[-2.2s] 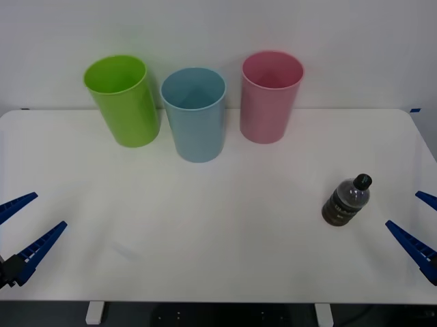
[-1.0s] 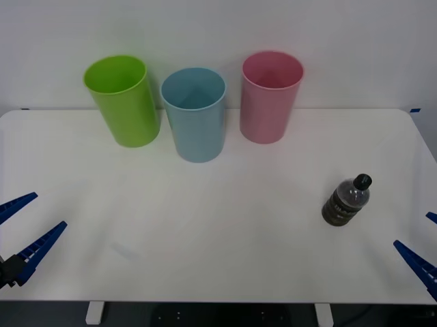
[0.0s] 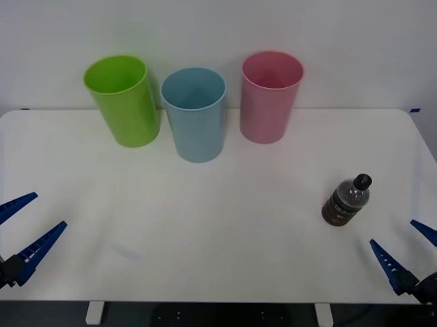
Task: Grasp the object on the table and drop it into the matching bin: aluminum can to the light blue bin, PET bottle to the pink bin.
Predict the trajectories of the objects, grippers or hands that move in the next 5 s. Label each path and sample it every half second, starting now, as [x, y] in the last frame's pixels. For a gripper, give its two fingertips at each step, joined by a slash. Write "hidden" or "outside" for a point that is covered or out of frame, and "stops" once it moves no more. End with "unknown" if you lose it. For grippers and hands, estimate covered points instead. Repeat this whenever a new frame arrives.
PET bottle of dark tea with black cap: [347, 201] [347, 201] [347, 201] [347, 201] [347, 201] [347, 201] [346, 201] [348, 196] [353, 174] [368, 146] [361, 101]
robot's right gripper: [374, 241]/[411, 223] [355, 232]/[391, 217] [336, 225]/[372, 209] [328, 214]/[364, 199] [322, 203]/[359, 191] [322, 202]/[357, 191] [336, 198]/[344, 195] [336, 194]/[343, 191] [340, 174]/[347, 172] [349, 145]/[355, 143] [354, 101]/[360, 99]

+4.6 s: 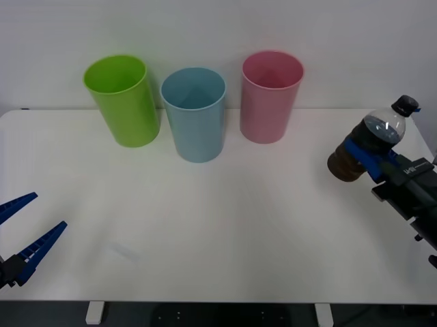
PET bottle of dark tea with black cap: [371, 140] [358, 91] [345, 42] [327, 19] [309, 10] [290, 9] [279, 11] [270, 59] [267, 91] [267, 100] [267, 100]
robot's right gripper: [353, 139]/[359, 137] [351, 87]/[357, 86] [327, 40]/[333, 38] [312, 13]/[319, 11] [298, 8]/[305, 6] [277, 10]/[284, 8] [268, 13]/[275, 11] [256, 17]/[287, 7] [257, 17]/[293, 7] [272, 28]/[308, 16] [287, 55]/[321, 40]

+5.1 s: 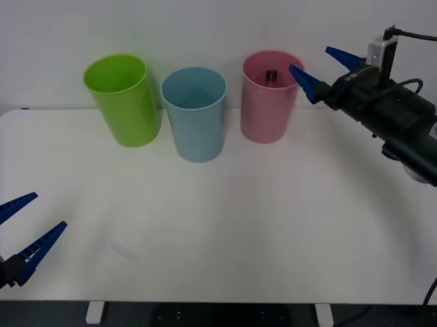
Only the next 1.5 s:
robot's right gripper: [292, 64]/[325, 49] [318, 104]/[347, 83] [345, 149]/[372, 121] [365, 190]/[393, 160]

